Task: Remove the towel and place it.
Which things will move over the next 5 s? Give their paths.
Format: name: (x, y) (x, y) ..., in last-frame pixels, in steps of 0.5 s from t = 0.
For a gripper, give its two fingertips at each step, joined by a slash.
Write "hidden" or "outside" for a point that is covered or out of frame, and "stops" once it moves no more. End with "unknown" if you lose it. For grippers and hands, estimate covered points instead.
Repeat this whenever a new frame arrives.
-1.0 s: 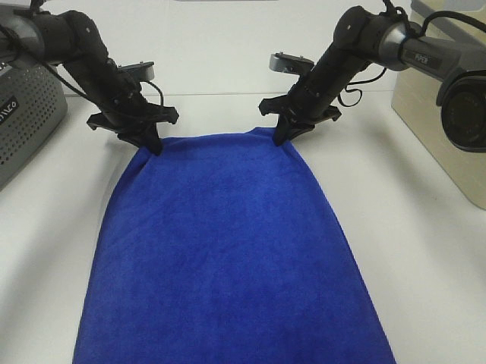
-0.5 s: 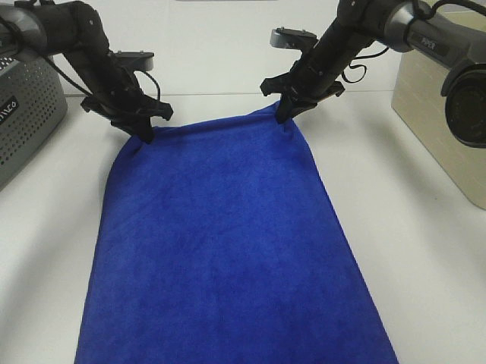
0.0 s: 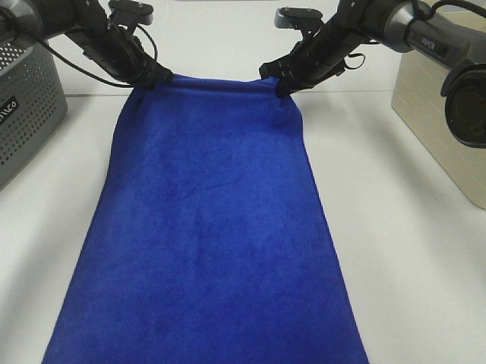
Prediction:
blue towel: (208, 244) (202, 236) (201, 233) (202, 236) (202, 238) stops
left gripper: (150, 88)/(155, 86) (144, 74)/(150, 72) (144, 79)/(150, 77) (147, 92)/(153, 90) (147, 94)/(159, 91) (137, 90)/(164, 90) (110, 72)/(152, 84) outside outside outside outside
right gripper: (277, 94)/(282, 96) (280, 84)/(285, 86) (280, 81)/(285, 83) (279, 85)/(284, 88) (276, 90)/(286, 90) (275, 89)/(298, 87) (283, 74)/(325, 72) outside outside outside outside

